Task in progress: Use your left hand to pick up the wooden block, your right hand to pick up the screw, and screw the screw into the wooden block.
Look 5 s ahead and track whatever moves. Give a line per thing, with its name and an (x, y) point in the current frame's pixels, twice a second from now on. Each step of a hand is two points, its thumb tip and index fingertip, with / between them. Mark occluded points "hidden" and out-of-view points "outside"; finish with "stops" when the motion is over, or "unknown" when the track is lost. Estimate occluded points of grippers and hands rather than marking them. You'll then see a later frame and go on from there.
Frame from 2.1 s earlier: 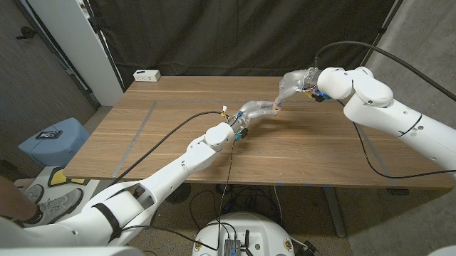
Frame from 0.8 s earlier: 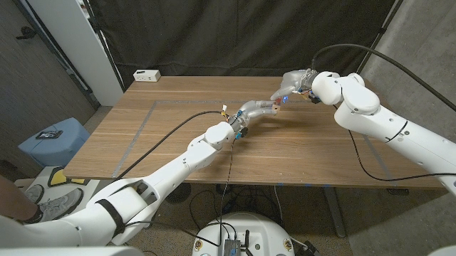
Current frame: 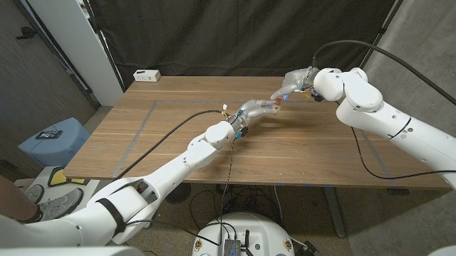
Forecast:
right hand: (271, 98)/(284, 98) (274, 100)/(282, 98) (277, 102)/(281, 97) (280, 104)/(280, 96) (280, 104)/(279, 97) (279, 104)/(278, 98) (279, 104)/(278, 98) (278, 104)/(279, 99) (277, 104)/(280, 100) stops

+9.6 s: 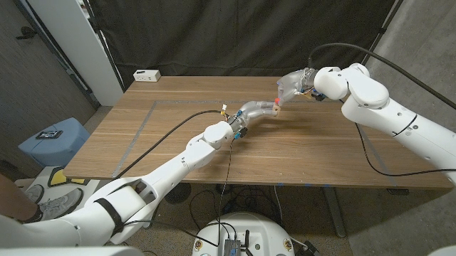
right hand: (279, 105)/(280, 98) (280, 106)/(282, 99) (282, 106)/(282, 99) (282, 106)/(281, 99) (282, 105)/(280, 99) (281, 105)/(280, 99) (281, 106)/(281, 99) (281, 106)/(282, 100) (280, 107)/(284, 101) (276, 105)/(287, 103) (274, 104)/(288, 103)

